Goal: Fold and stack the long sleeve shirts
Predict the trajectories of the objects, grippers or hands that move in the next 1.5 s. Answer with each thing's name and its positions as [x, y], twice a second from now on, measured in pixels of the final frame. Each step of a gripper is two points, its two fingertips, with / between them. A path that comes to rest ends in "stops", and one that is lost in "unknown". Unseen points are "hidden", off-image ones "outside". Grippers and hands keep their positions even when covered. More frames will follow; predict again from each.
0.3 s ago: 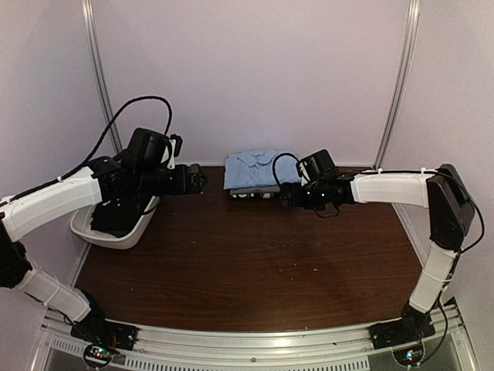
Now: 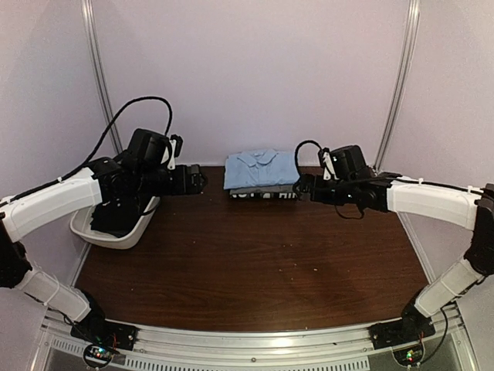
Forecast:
robot's left gripper: [178, 183]/[206, 180] [169, 183]/[198, 180] [159, 181]/[189, 178] [146, 173]/[176, 168]
robot's right gripper: [293, 188]/[320, 192] [326, 165]/[351, 172] [339, 162]/[364, 171] [340, 168]/[365, 175]

